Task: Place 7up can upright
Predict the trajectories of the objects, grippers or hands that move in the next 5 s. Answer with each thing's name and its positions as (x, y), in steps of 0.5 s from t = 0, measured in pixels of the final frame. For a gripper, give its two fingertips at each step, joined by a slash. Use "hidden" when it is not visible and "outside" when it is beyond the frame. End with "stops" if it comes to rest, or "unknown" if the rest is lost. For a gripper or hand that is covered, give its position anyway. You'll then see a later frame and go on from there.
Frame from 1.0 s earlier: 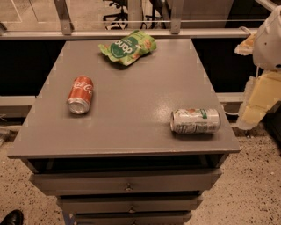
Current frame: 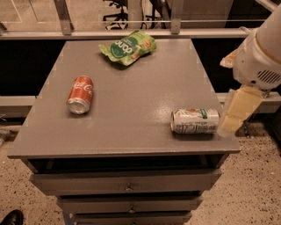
silver 7up can: (195, 121) (195, 121) (195, 121) (195, 121) (195, 118) (193, 108) (188, 88) (183, 83) (180, 80) (182, 87) (183, 93)
robot gripper with yellow fingers: (224, 134)/(222, 64) (208, 138)/(210, 75) (196, 142)/(202, 85) (183, 140)/(188, 97) (177, 132)/(180, 103) (173, 118)/(174, 99) (169, 95)/(166, 80) (168, 86)/(169, 69) (169, 80)/(173, 64) (174, 87)/(179, 70) (175, 91)/(181, 76)

